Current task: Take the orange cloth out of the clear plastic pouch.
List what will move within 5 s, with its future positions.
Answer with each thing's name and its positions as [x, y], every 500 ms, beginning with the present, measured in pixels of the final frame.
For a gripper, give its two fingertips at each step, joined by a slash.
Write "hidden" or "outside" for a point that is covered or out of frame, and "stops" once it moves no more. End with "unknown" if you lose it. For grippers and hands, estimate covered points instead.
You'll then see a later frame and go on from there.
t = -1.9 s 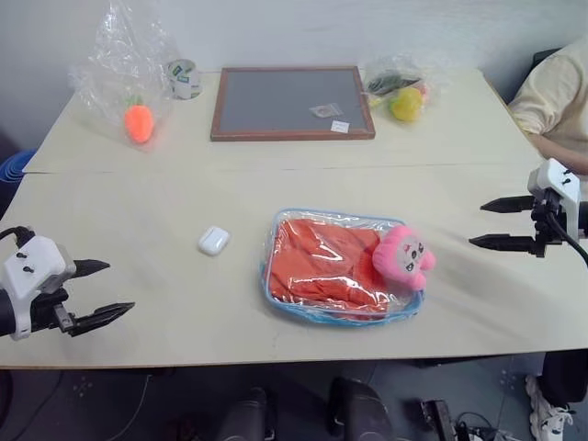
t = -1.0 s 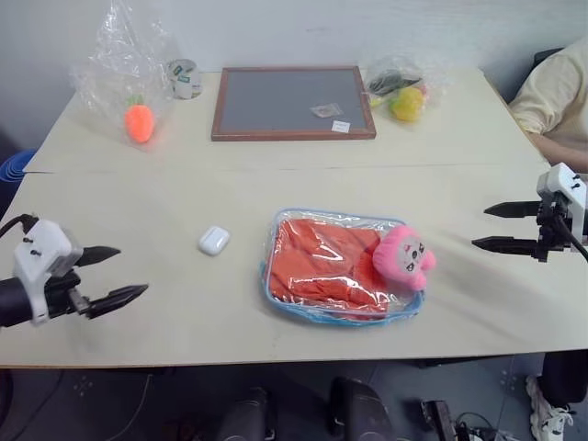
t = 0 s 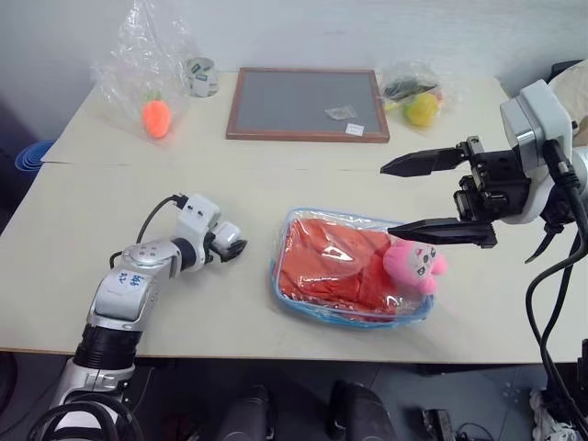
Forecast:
white earbud case: [226, 236] [226, 239] [49, 279] [25, 300] [23, 306] hidden hidden [31, 297] [31, 297] [30, 297] [21, 305]
pink plush toy: [413, 263] [411, 262] [406, 261] [406, 261] [405, 259] [403, 259] [408, 261] [403, 258] [352, 226] [343, 223] [337, 222]
clear plastic pouch with blue trim: [352, 267] [349, 267] [345, 267] [345, 267] [344, 268] [341, 267] [349, 268] [346, 264] [299, 244] [289, 238] [281, 234]
orange cloth: [339, 266] [336, 266] [333, 266] [333, 266] [331, 266] [329, 266] [335, 266] [331, 263] [287, 245] [278, 237] [269, 232]
left gripper: [219, 227]/[246, 242] [219, 229]/[242, 240] [49, 275]/[70, 272] [33, 285]/[58, 285] [104, 220]/[143, 259] [250, 252]/[241, 304] [274, 264]/[276, 293] [283, 282]/[289, 287] [248, 274]/[255, 280] [239, 263]/[243, 267] [229, 248]/[228, 278]
right gripper: [379, 171]/[387, 230] [370, 169]/[373, 225] [347, 166]/[349, 220] [335, 164]/[339, 217] [369, 193]/[374, 241] [422, 231]/[424, 277] [426, 235]/[426, 282] [424, 236]/[424, 284] [406, 228]/[408, 277] [394, 223]/[398, 270] [375, 209]/[372, 253]

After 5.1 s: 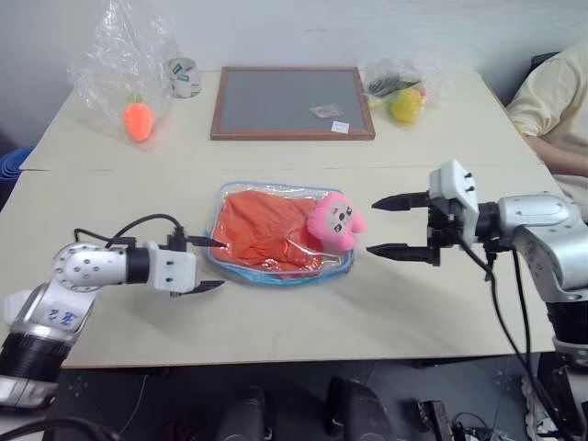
white earbud case: [19, 307] hidden hidden hidden hidden hidden hidden hidden [9, 316] [12, 313] hidden
pink plush toy: [335, 221] [330, 227] [331, 221] [332, 224] [333, 228] [332, 249] [286, 294] [295, 300] [292, 300] [272, 293] [193, 261]
clear plastic pouch with blue trim: [278, 233] [278, 233] [277, 233] [276, 233] [275, 233] [274, 232] [265, 225] [267, 225] [264, 225] [268, 218] [289, 213]
orange cloth: [266, 232] [266, 232] [265, 232] [264, 232] [263, 232] [262, 230] [255, 222] [258, 221] [254, 221] [258, 216] [278, 210]
left gripper: [227, 245]/[225, 281] [211, 235]/[228, 279] [207, 227]/[231, 274] [210, 223]/[235, 269] [213, 221]/[237, 268] [215, 219]/[239, 267] [224, 220]/[247, 267] [250, 242]/[266, 291] [285, 278]/[281, 329] [255, 286]/[256, 301] [175, 261]/[179, 269]
right gripper: [371, 206]/[366, 249] [342, 212]/[337, 234] [331, 217]/[328, 225] [335, 207]/[328, 221] [341, 215]/[327, 239] [342, 240]/[340, 253] [288, 285]/[288, 297] [305, 278]/[309, 317] [324, 236]/[329, 272] [320, 250]/[323, 255] [343, 243]/[346, 248]

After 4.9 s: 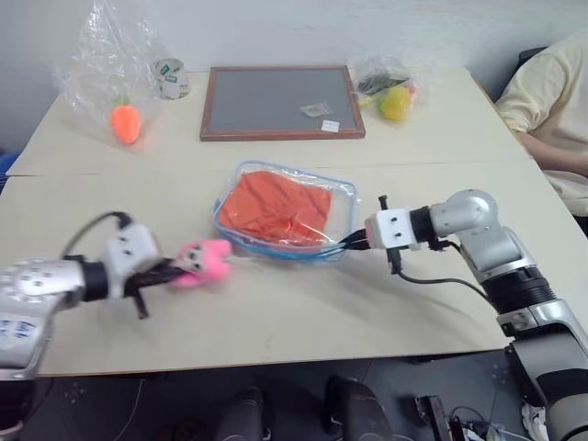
white earbud case: hidden [6, 321] [8, 318] [12, 315] [18, 308] [19, 307] [20, 305] [19, 307] stops
pink plush toy: [201, 263] [161, 252] [168, 260] [179, 274] [191, 284] [202, 282] [214, 281] [218, 280] [220, 279] [224, 278] [235, 273]
clear plastic pouch with blue trim: [286, 211] [303, 221] [309, 224] [314, 224] [321, 224] [325, 221] stops
orange cloth: [275, 209] [291, 218] [297, 220] [302, 220] [308, 220] [312, 219] [315, 218] [316, 216] [317, 214] [316, 214] [323, 218]
left gripper: [183, 264]/[187, 271] [143, 251]/[148, 262] [174, 246]/[179, 264] [228, 236]/[228, 268] [275, 229]/[274, 263] [285, 229]/[284, 249] [296, 229]/[294, 236] [300, 228]/[299, 232] [304, 227]/[303, 231] [304, 224]/[303, 227] [308, 213]/[307, 217]
right gripper: [338, 243]/[341, 247] [363, 246]/[365, 252] [370, 242]/[372, 259] [376, 234]/[373, 265] [379, 229]/[369, 271] [353, 233]/[349, 259] [328, 237]/[328, 246] [325, 238]/[320, 252] [321, 232]/[313, 255] [317, 229]/[310, 250] [322, 231]/[321, 238]

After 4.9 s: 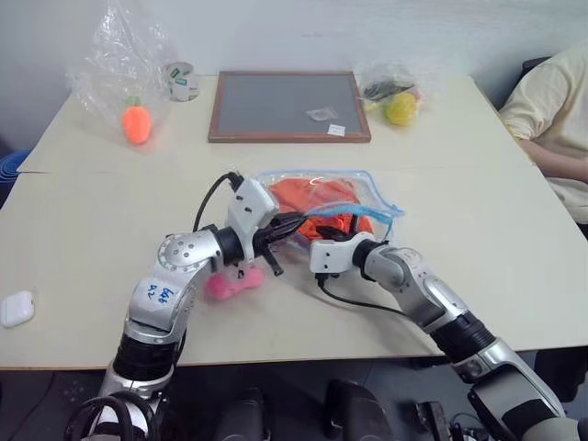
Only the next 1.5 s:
pink plush toy: [231, 275] [249, 268] [241, 279] [235, 283]
clear plastic pouch with blue trim: [327, 217] [325, 215] [311, 213] [326, 226]
orange cloth: [319, 214] [341, 233] [496, 187] [458, 213]
left gripper: [308, 215]/[307, 219] [307, 204]/[307, 209] [285, 242]/[287, 245] [289, 254]/[290, 262]
right gripper: [316, 229]/[315, 235] [345, 240]/[344, 250] [514, 175]/[518, 179] [462, 230]/[462, 236]

